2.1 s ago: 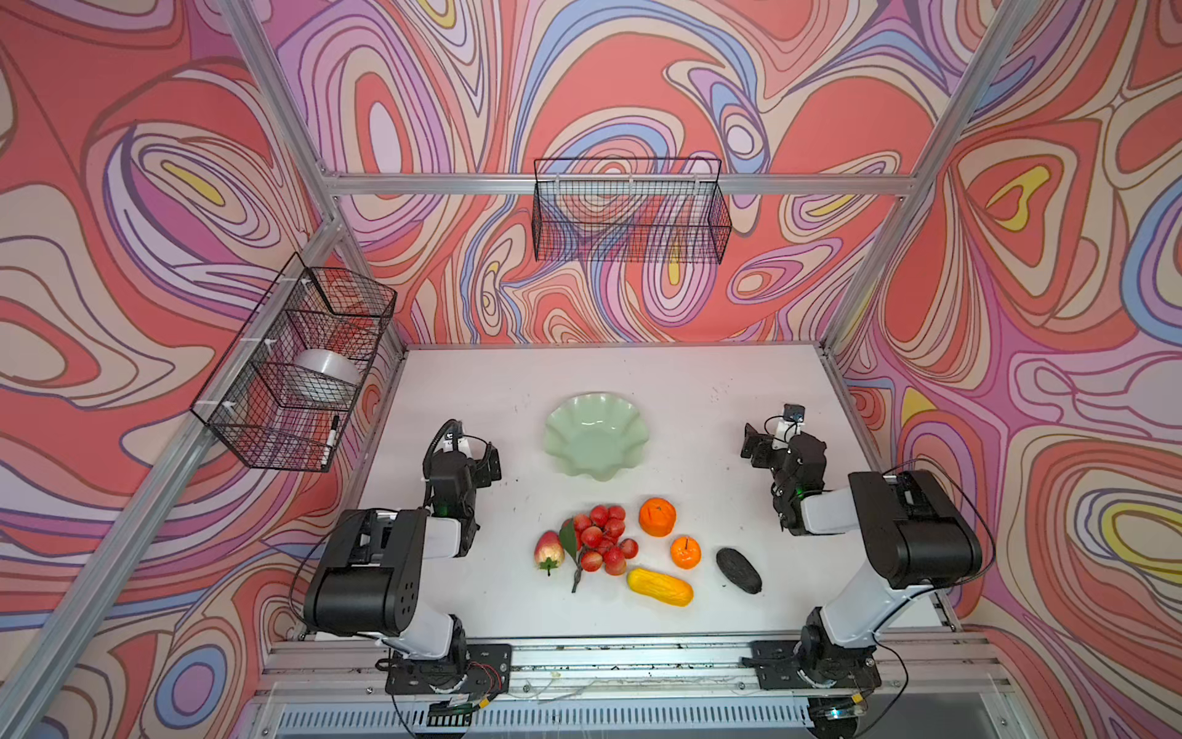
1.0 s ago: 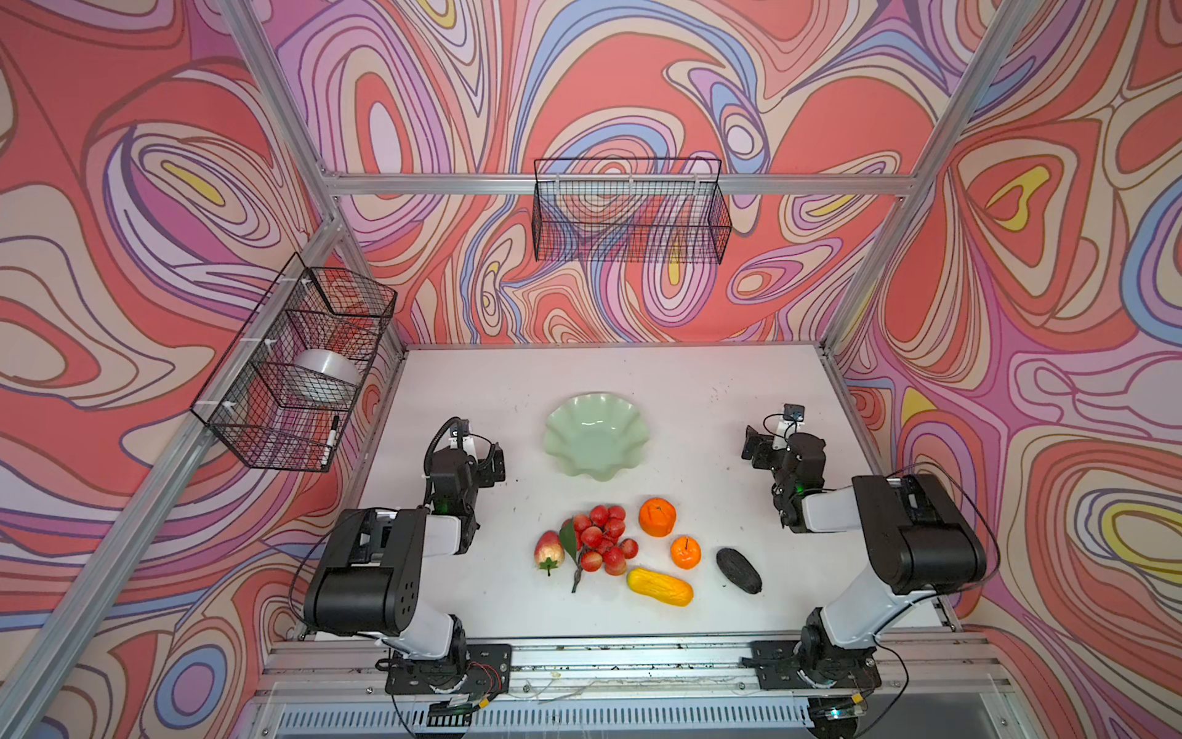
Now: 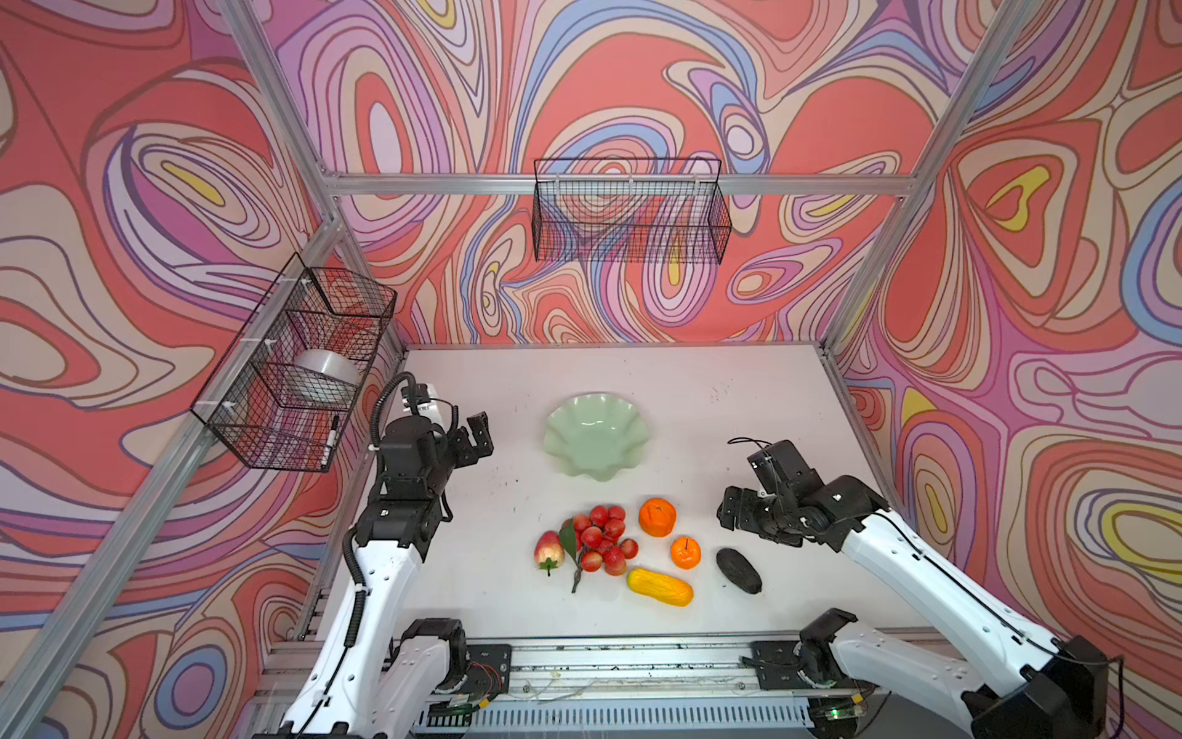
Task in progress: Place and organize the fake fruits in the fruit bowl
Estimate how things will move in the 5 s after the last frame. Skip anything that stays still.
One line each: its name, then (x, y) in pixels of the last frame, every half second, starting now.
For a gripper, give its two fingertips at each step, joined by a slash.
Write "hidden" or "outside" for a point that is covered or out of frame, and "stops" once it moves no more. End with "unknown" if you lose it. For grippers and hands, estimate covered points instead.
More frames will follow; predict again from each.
dark avocado: (739, 569) (739, 571) (726, 559) (662, 463) (607, 426) stops
red-yellow strawberry: (549, 551) (549, 551) (549, 551) (549, 551) (549, 551) (549, 551) (549, 551) (545, 551) (530, 519) hidden hidden
robot's left gripper: (435, 427)/(484, 415) (432, 431)/(482, 418) (430, 434)/(480, 421) (439, 452)/(485, 437) (469, 491)/(506, 473) (502, 534)/(532, 513) (519, 558)/(554, 542) (535, 559)/(559, 551) (527, 492)/(548, 486) (575, 442)/(595, 438) (577, 448)/(605, 443)
robot's right gripper: (719, 514)/(763, 525) (710, 552)/(756, 560) (725, 561)/(745, 563) (635, 429)/(654, 428) (595, 420)/(610, 415) (583, 426)/(608, 418) (636, 364)/(675, 366) (661, 376)/(699, 383) (663, 388)/(699, 396) (694, 446)/(732, 453) (699, 498)/(734, 505)

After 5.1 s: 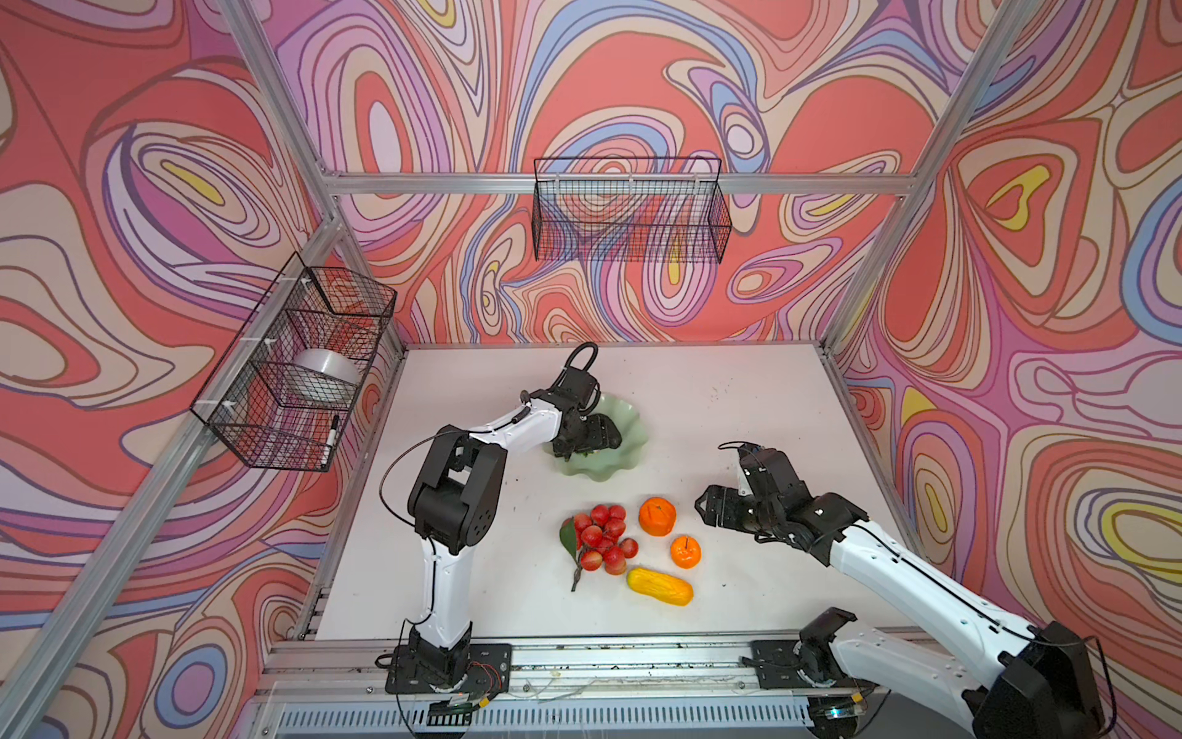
small orange tangerine: (685, 551) (685, 551) hidden hidden hidden (591, 456) stops
large orange: (658, 515) (658, 515) (658, 515) (658, 515) (658, 515) (658, 515) (658, 516) (660, 517) (642, 474) hidden hidden
robot's left gripper: (576, 448)/(606, 442) (552, 390)/(593, 383) (491, 449)/(537, 439) (500, 490)/(541, 480) (491, 484)/(535, 479) (495, 485)/(540, 481) (499, 482)/(544, 479) (499, 481)/(543, 478) (497, 485)/(541, 480) (496, 495)/(539, 490) (496, 497)/(540, 492)
robot's right gripper: (696, 505)/(732, 512) (672, 534)/(709, 539) (686, 543)/(704, 545) (619, 440)/(639, 438) (589, 452)/(613, 447) (608, 437)/(650, 430) (644, 510)/(687, 507) (638, 519)/(675, 517) (651, 482)/(674, 479) (572, 433)/(593, 427) (555, 441)/(586, 431)

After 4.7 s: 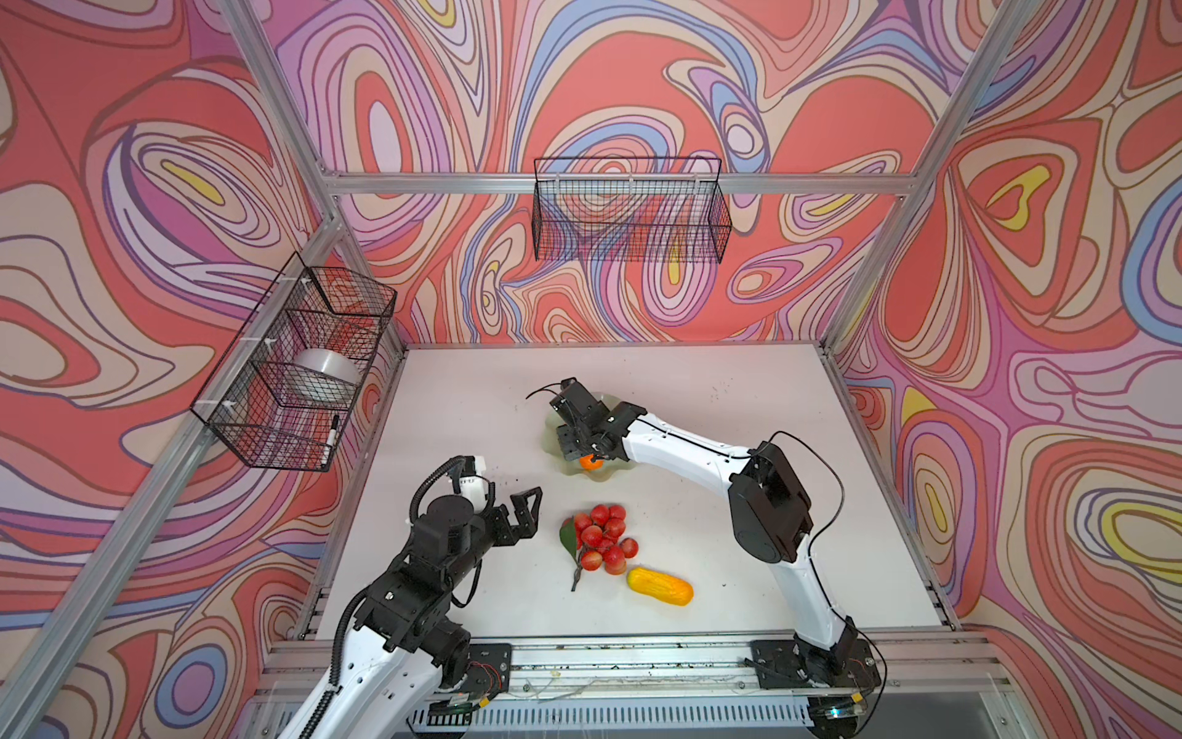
long yellow fruit: (659, 586) (659, 586) (659, 586) (659, 586) (659, 591) (672, 582) (634, 448) (620, 418) stops
robot's left gripper: (496, 496)/(539, 491) (496, 497)/(540, 492) (499, 497)/(543, 493) (507, 495)/(550, 491) (505, 497)/(546, 493) (506, 503)/(546, 497) (508, 516)/(545, 510) (524, 543)/(556, 538) (539, 568)/(572, 570) (548, 577)/(580, 584) (570, 567)/(593, 574)
robot's right gripper: (564, 441)/(584, 434) (556, 441)/(587, 431) (633, 514)/(666, 498) (634, 590)/(666, 565) (646, 595)/(667, 577) (659, 569)/(674, 562) (629, 419)/(643, 418) (610, 414)/(623, 412) (603, 417)/(624, 415) (614, 410)/(645, 408) (644, 397)/(685, 400)

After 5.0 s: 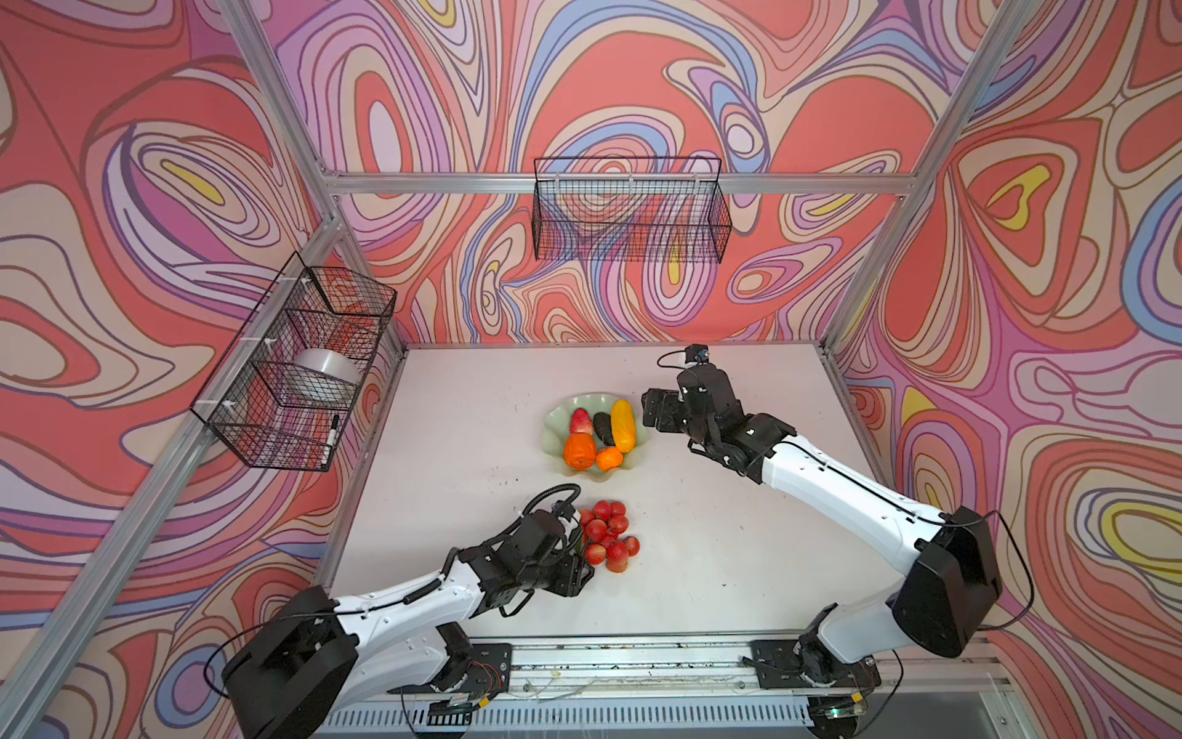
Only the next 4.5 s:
red fruit bunch with leaf: (600, 538) (597, 534) (593, 474) (592, 424) stops
robot's left gripper: (570, 567)/(592, 574) (582, 569)/(584, 569) (556, 512)/(559, 513) (577, 453)/(579, 454) (590, 435)/(592, 436) (576, 440)/(602, 445) (542, 418)/(589, 426) (438, 467)/(488, 460) (438, 458)/(484, 451) (442, 450)/(488, 444)
robot's right gripper: (644, 397)/(685, 400) (654, 390)/(697, 395) (650, 391)/(691, 396) (668, 397)/(710, 404) (684, 402)/(729, 410) (690, 406)/(735, 415) (703, 398)/(747, 407) (773, 441)/(819, 455) (751, 438)/(793, 444) (752, 423)/(794, 430)

